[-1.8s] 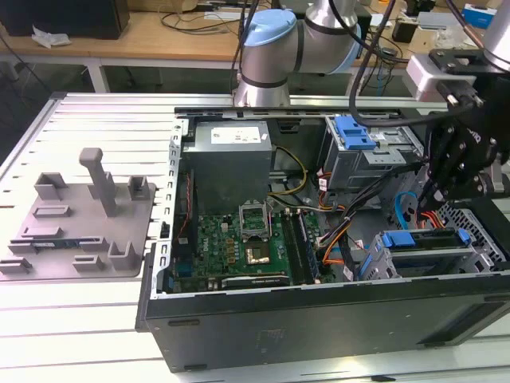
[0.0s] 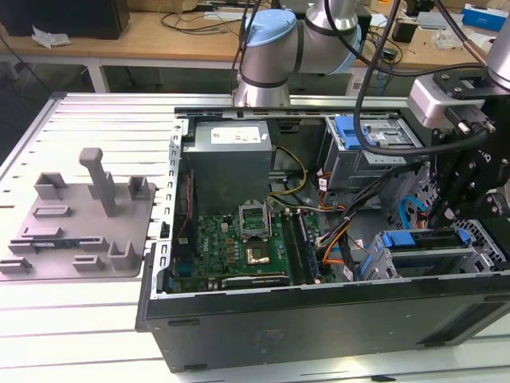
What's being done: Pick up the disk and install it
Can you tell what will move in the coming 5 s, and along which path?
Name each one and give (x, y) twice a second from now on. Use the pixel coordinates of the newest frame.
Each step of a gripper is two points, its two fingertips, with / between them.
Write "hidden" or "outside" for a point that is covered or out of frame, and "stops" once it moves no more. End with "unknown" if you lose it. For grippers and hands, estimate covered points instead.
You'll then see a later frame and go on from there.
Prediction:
gripper: (438, 217)/(441, 221) (436, 214)/(438, 219) (436, 215)/(438, 219) (437, 217)/(440, 222) (437, 218)/(439, 223) (436, 220)/(438, 225) (436, 222)/(438, 226) (436, 223)/(438, 227) (435, 224)/(437, 229) (433, 227)/(436, 231) (433, 228)/(435, 232)

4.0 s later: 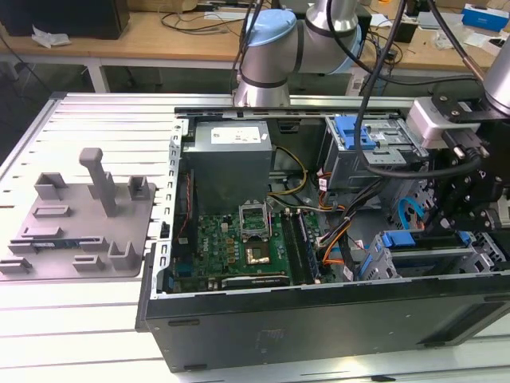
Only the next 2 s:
gripper: (435, 224)/(437, 229) (433, 227)/(436, 231) (433, 228)/(435, 232) (439, 214)/(444, 224) (440, 214)/(445, 222)

